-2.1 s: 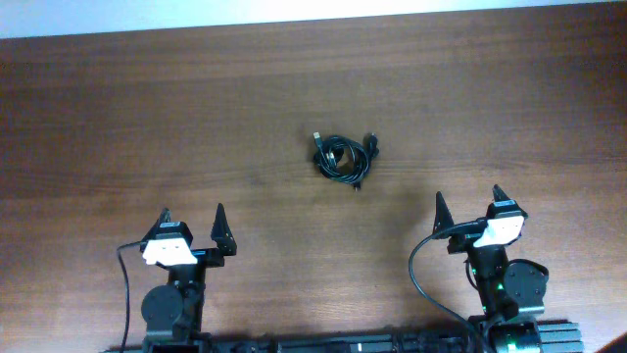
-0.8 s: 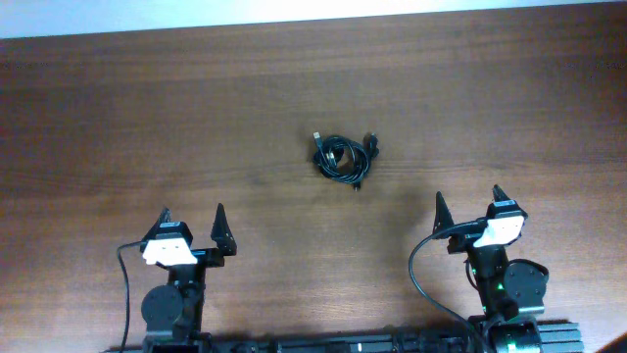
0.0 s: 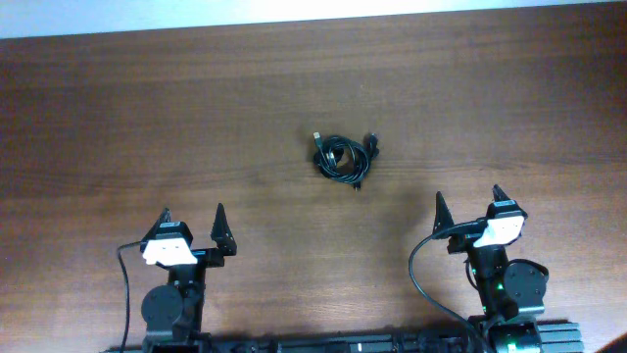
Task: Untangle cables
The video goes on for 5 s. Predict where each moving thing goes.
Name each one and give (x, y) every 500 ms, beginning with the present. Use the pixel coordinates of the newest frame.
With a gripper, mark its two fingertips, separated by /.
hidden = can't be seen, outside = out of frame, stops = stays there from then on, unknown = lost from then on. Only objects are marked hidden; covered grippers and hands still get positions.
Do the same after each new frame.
robot's left gripper: (170, 209)/(220, 204) (171, 209)/(221, 205) (173, 213)/(223, 209) (177, 206)/(227, 204) (178, 198)/(229, 196) (204, 177)/(255, 186) (217, 172)/(266, 184) (217, 172)/(266, 184) (219, 169)/(268, 181) (273, 166)/(317, 180) (304, 168)/(347, 177)

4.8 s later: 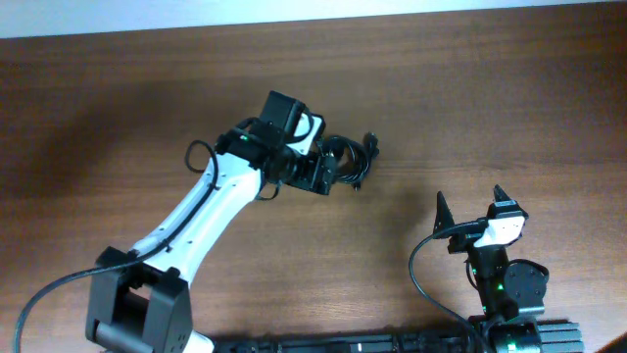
tangled black cable bundle: (345, 159) (345, 159) (345, 159) (343, 158) (333, 156) (339, 134) (370, 134) (392, 136) (403, 137) (400, 143) (379, 149)
robot's left gripper: (294, 167)/(337, 178) (302, 185)/(346, 178) (307, 177)/(348, 162) (316, 175)/(335, 167) (314, 163)/(316, 163) (314, 146)/(315, 145) (342, 145)/(344, 145) (368, 145)/(370, 145) (378, 149)/(380, 149) (322, 151)/(378, 173) (361, 178)/(369, 232)
robot's right gripper: (440, 193)/(491, 186) (440, 193)/(491, 186) (440, 193)/(491, 186) (440, 193)/(491, 186) (440, 193)/(491, 186) (425, 199)/(470, 186) (411, 176)/(450, 160) (398, 172)/(410, 162) (407, 165)/(407, 165) (407, 168)/(407, 168) (388, 171)/(388, 171)

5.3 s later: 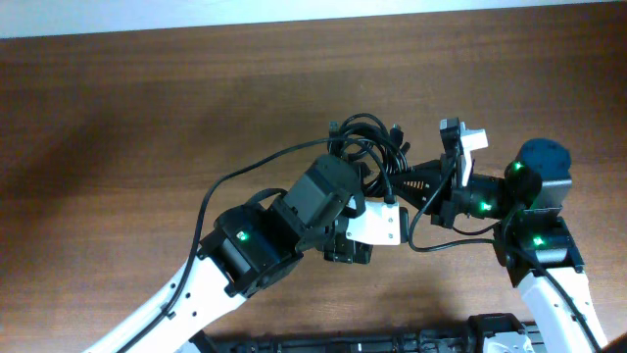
tangled black cable bundle: (367, 153) (362, 165) (364, 161) (368, 155) (363, 157) (364, 156) (365, 155) (360, 157) stops
robot's left gripper: (370, 175)/(373, 233) (369, 196)/(369, 201) (368, 196)/(369, 201) (377, 185)/(382, 219) (375, 185)/(379, 214) (370, 181)/(377, 204) (373, 188)/(374, 191) (360, 185)/(361, 186) (329, 171)/(336, 183) (346, 172)/(360, 205) (368, 196)/(369, 199)
robot's right gripper: (384, 180)/(384, 179) (383, 185)/(383, 185) (383, 181)/(383, 181) (386, 170)/(386, 170) (382, 177)/(382, 177) (382, 180)/(382, 180) (383, 178)/(383, 177) (384, 175)/(384, 175) (388, 167)/(388, 167) (384, 168)/(384, 168) (382, 178)/(382, 177)

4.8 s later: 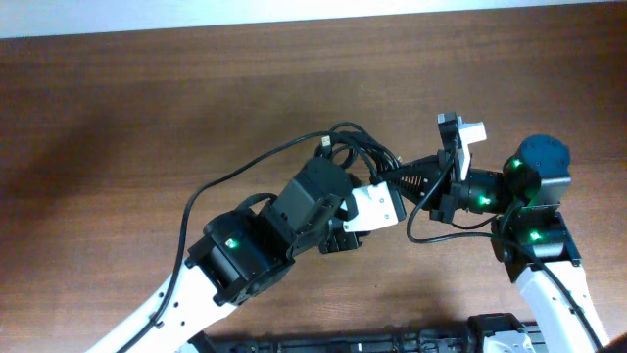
tangled black cable bundle: (360, 161) (360, 158) (361, 157) (372, 158) (378, 157) (380, 152) (373, 142) (333, 111) (326, 103) (384, 118) (399, 133)
robot's left gripper: (363, 187)/(370, 209) (366, 192)/(367, 194) (343, 176)/(344, 177) (293, 145)/(312, 161) (314, 157)/(345, 184) (336, 166)/(368, 168) (366, 163)/(367, 163) (320, 125)/(321, 125) (314, 118)/(314, 117) (370, 134)/(371, 133) (388, 159)/(388, 159)
robot's right gripper: (382, 176)/(382, 175) (383, 176)/(383, 176) (391, 171)/(391, 171) (393, 167)/(393, 167) (402, 169)/(402, 169) (406, 163)/(406, 163) (407, 163)/(407, 163) (404, 158)/(403, 134) (395, 164)/(429, 145) (393, 161)/(426, 143) (410, 155)/(431, 149)

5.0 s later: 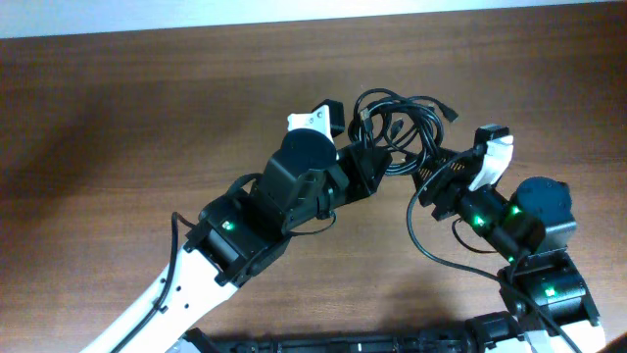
tangled black cable bundle: (399, 133) (389, 128) (380, 130) (399, 162) (402, 157) (399, 156) (392, 159) (390, 164) (390, 164) (389, 165) (379, 169)
robot's left gripper: (388, 159)/(388, 159) (372, 147)/(373, 147) (357, 138)/(358, 138) (376, 166)/(384, 175) (302, 156)/(354, 156) (327, 165)/(375, 168) (333, 172)/(359, 171) (321, 189)/(341, 189) (285, 158)/(333, 170) (374, 170)/(389, 182) (343, 150)/(344, 151)
robot's right gripper: (410, 155)/(431, 149) (417, 155)/(458, 154) (389, 172)/(425, 146) (405, 160)/(406, 160) (413, 151)/(414, 151) (405, 149)/(406, 149) (396, 158)/(396, 158) (393, 161)/(394, 161) (394, 160)/(395, 160) (392, 163)/(392, 163) (383, 175)/(407, 150)

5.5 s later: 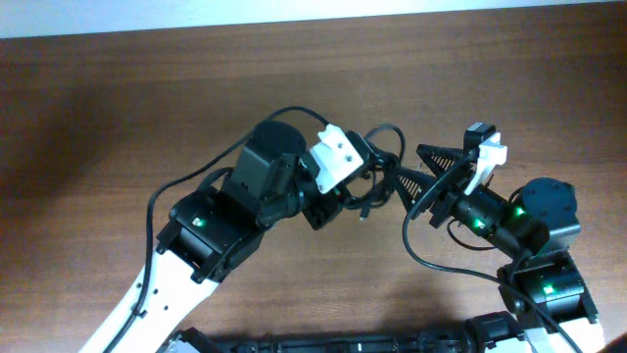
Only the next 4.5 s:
tangled black cable bundle: (369, 173) (369, 175) (368, 168) (345, 155) (369, 184) (378, 196) (369, 191) (374, 187) (381, 194) (376, 186)
robot's left gripper: (357, 172)/(357, 173) (354, 183)/(355, 183) (344, 174)/(344, 175) (314, 156)/(315, 157) (361, 185)/(361, 186) (345, 182)/(345, 183) (318, 163)/(319, 163) (314, 158)/(315, 158) (356, 196)/(356, 197) (341, 194)/(342, 195)
robot's right gripper: (389, 167)/(417, 149) (397, 166)/(429, 154) (402, 166)/(436, 158) (417, 155)/(455, 153) (390, 174)/(398, 163) (399, 174)/(400, 174) (400, 173)/(400, 172) (398, 172)/(439, 153) (407, 168)/(450, 157) (425, 164)/(472, 165)

